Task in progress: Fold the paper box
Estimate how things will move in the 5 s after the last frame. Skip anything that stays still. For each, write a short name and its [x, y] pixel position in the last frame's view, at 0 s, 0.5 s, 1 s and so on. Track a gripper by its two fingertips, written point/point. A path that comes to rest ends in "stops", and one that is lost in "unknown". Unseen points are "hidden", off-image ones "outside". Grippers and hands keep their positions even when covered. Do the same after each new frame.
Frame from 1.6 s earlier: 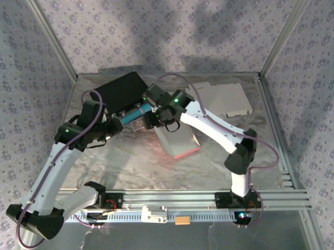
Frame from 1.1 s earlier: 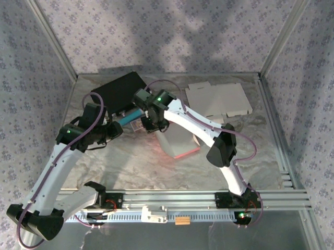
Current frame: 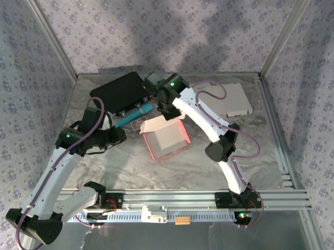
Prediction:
pink paper box: [165, 135] [169, 134] [173, 133] [173, 131] [173, 131] [173, 131] [173, 131] [172, 131] [171, 130] stops
robot's left gripper: [121, 139]/[125, 137] [124, 141]/[129, 139] [127, 141]/[132, 139] [130, 131]/[135, 130] [137, 125]/[143, 125] [143, 121]/[149, 121] [145, 120]/[150, 120] [146, 120]/[150, 120] [147, 122]/[151, 122] [144, 117]/[149, 117] [144, 115]/[148, 115]
robot's right gripper: [169, 113]/[169, 113] [178, 111]/[178, 112] [178, 108]/[180, 112] [199, 85]/[204, 89] [201, 105]/[208, 104] [193, 112]/[199, 110] [190, 110]/[195, 108] [189, 110]/[192, 109] stops

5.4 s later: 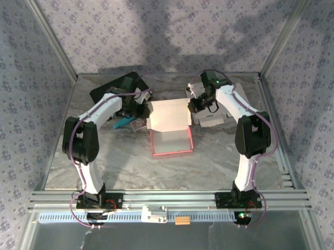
pink paper box: [170, 129] [168, 126] [171, 121] [174, 117] [174, 119] [175, 121] [174, 122] [175, 125] [176, 126] stops
robot's left gripper: [147, 117]/[148, 117] [146, 113]/[146, 113] [153, 107]/[153, 106] [154, 107]/[155, 107] [155, 108]/[155, 108] [156, 112]/[156, 112] [154, 116]/[155, 116] [156, 117]/[156, 117] [156, 117]/[156, 118] [158, 121]/[158, 121] [157, 121]/[158, 121]
robot's right gripper: [190, 110]/[190, 110] [187, 108]/[187, 108] [192, 108]/[192, 108] [192, 104]/[192, 104] [193, 107]/[193, 107] [194, 111]/[194, 111] [192, 116]/[193, 116] [191, 118]/[200, 118] [195, 125]/[202, 129] [183, 107]/[184, 118] [184, 106]/[183, 115]

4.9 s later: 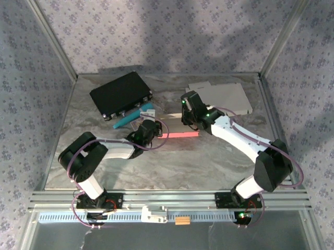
robot's left gripper: [158, 121]/[158, 121] [157, 121]/[158, 121] [157, 121]/[157, 121] [156, 122]/[157, 122] [147, 131]/[154, 131] [136, 138]/[145, 135] [138, 127]/[146, 122] [145, 132]/[153, 127] [154, 130]/[161, 126] [160, 132]/[165, 128] [159, 133]/[165, 129]
robot's right gripper: [185, 105]/[184, 114] [187, 108]/[187, 119] [182, 109]/[183, 117] [182, 114]/[182, 115] [183, 121]/[183, 122] [183, 124]/[183, 125] [185, 129]/[185, 129] [186, 132]/[186, 133] stops

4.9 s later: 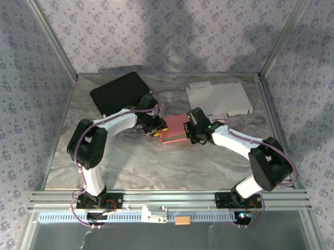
pink paper box: [179, 128] [179, 128] [180, 128] [178, 131] [180, 135] [180, 135] [180, 135] [180, 135] [180, 137] [179, 141] [179, 143]
robot's left gripper: [160, 133]/[166, 130] [161, 134]/[167, 131] [159, 135]/[165, 131] [155, 136]/[161, 133] [154, 139]/[160, 136] [153, 142]/[158, 139] [153, 138]/[159, 135] [154, 140]/[160, 137] [156, 139]/[160, 137] [155, 142]/[157, 140] [152, 139]/[158, 135]
robot's right gripper: [186, 132]/[186, 132] [187, 132]/[187, 132] [187, 133]/[188, 133] [185, 139]/[186, 141] [192, 134]/[197, 144] [207, 125]/[215, 131] [198, 125]/[207, 126] [196, 132]/[203, 132] [195, 135]/[201, 135] [193, 145]/[199, 145] [197, 134]/[205, 137]

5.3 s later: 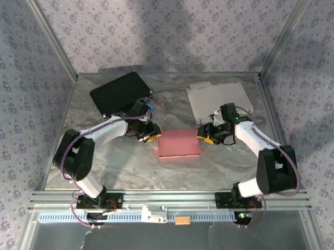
pink paper box: [178, 144] [179, 144] [179, 145] [178, 144] [177, 143] [175, 139] [174, 132] [178, 134] [182, 135] [184, 136] [184, 139]
robot's left gripper: [154, 139]/[159, 135] [155, 145]/[160, 142] [158, 145]/[160, 143] [157, 144]/[158, 143] [156, 144]/[157, 144] [155, 143]/[156, 143] [148, 139]/[153, 136] [148, 125]/[155, 128] [161, 136]/[166, 145] [163, 135]/[168, 145] [167, 140]/[170, 147]
robot's right gripper: [197, 136]/[205, 140] [195, 143]/[202, 147] [196, 139]/[202, 144] [193, 139]/[200, 145] [187, 140]/[193, 145] [179, 134]/[183, 139] [181, 126]/[183, 130] [190, 120]/[192, 125] [192, 128]/[193, 133] [192, 130]/[194, 136] [191, 136]/[192, 141]

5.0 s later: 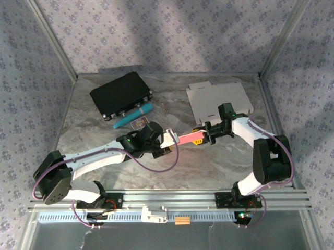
pink paper box: [184, 139] [187, 144] [189, 143] [191, 141] [189, 139] [188, 140] [186, 139] [184, 139] [185, 139] [186, 137] [187, 136]
robot's left gripper: [167, 140]/[170, 147] [169, 146]/[172, 152] [176, 144]/[179, 150] [176, 142]/[179, 148] [175, 141]/[179, 147] [175, 141]/[179, 147] [171, 142]/[176, 149] [166, 135]/[173, 141] [168, 136]/[175, 143] [174, 139]/[178, 145] [173, 139]/[175, 143]
robot's right gripper: [191, 136]/[192, 142] [192, 141]/[194, 150] [208, 130]/[211, 143] [213, 125]/[220, 134] [206, 134]/[212, 141] [205, 133]/[209, 138] [204, 132]/[207, 136] [204, 131]/[206, 135] [204, 131]/[206, 135] [203, 131]/[206, 135] [207, 121]/[212, 126]

